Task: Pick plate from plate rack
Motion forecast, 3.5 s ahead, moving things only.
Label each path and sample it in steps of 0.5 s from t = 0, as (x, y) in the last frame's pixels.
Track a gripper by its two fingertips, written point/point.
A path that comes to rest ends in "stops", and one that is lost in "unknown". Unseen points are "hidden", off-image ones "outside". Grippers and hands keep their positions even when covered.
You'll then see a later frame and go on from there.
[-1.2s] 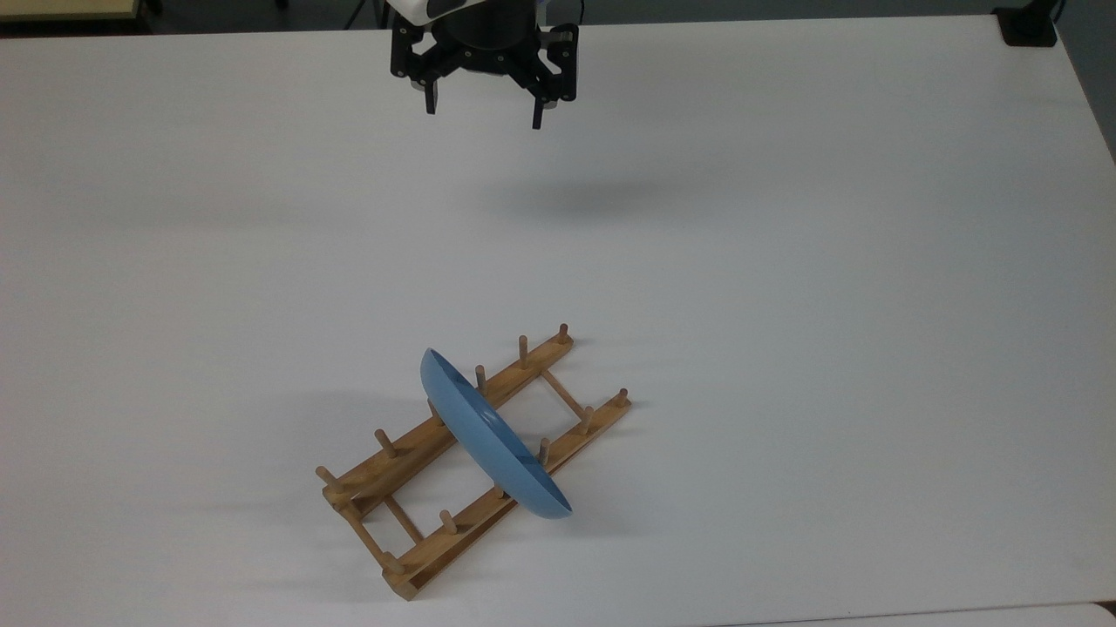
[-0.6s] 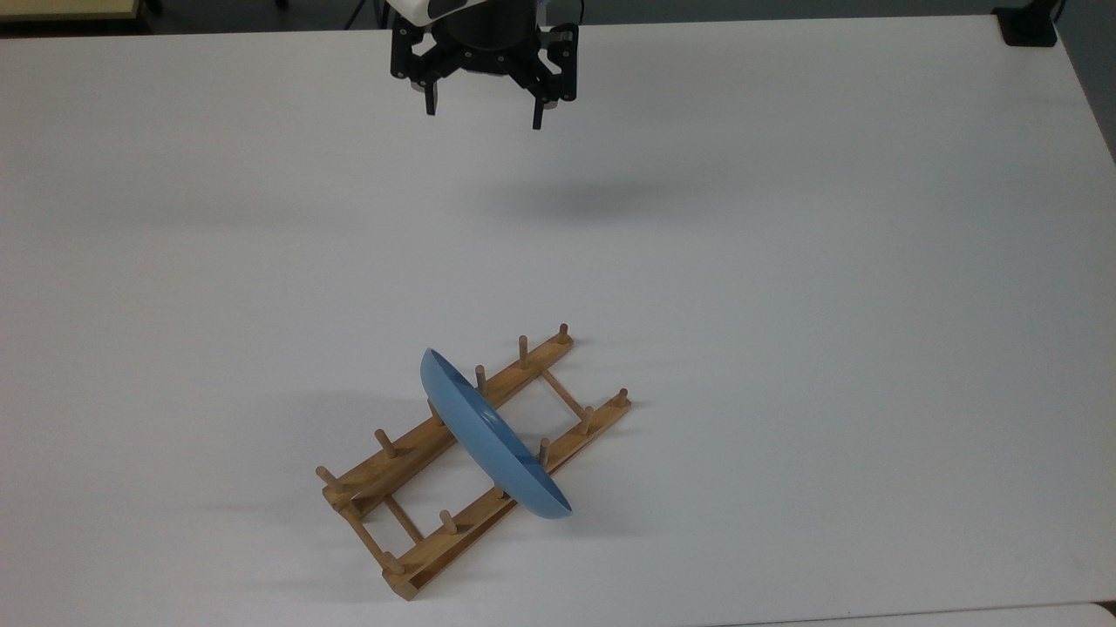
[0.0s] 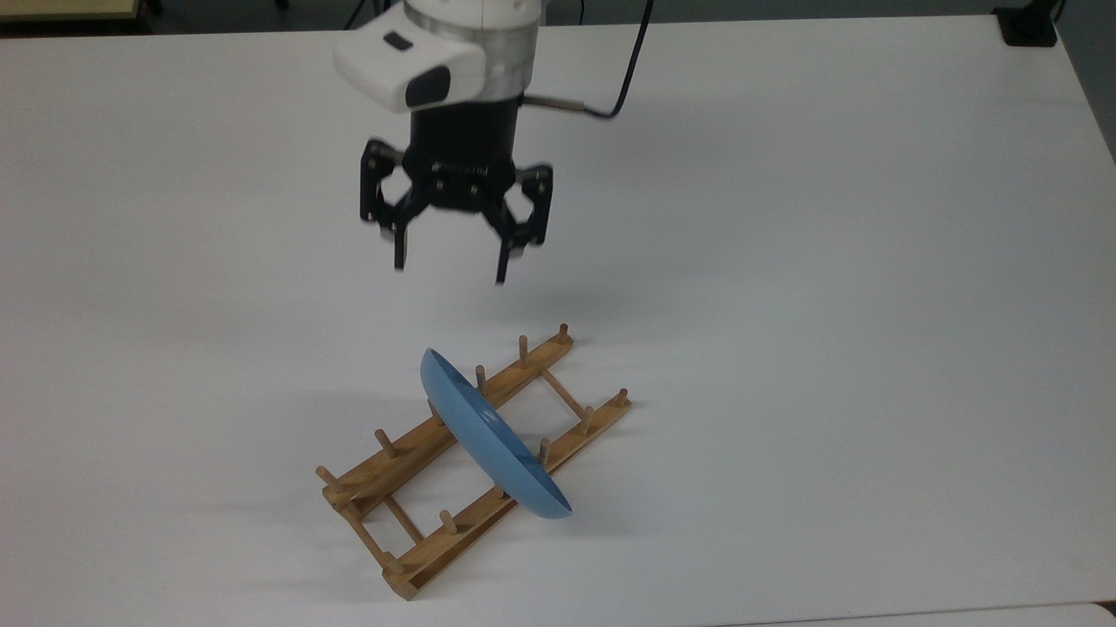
blue plate: (493, 435) (493, 435) (499, 450) (489, 433) (482, 397) (489, 294) (475, 198) (448, 193)
gripper: (404, 262)/(498, 275) (409, 359)/(454, 369) (417, 370)/(423, 372) (400, 369)/(405, 370) (376, 330)/(381, 331) (386, 250)/(391, 250) (388, 199)/(392, 197) (371, 227)/(374, 225)

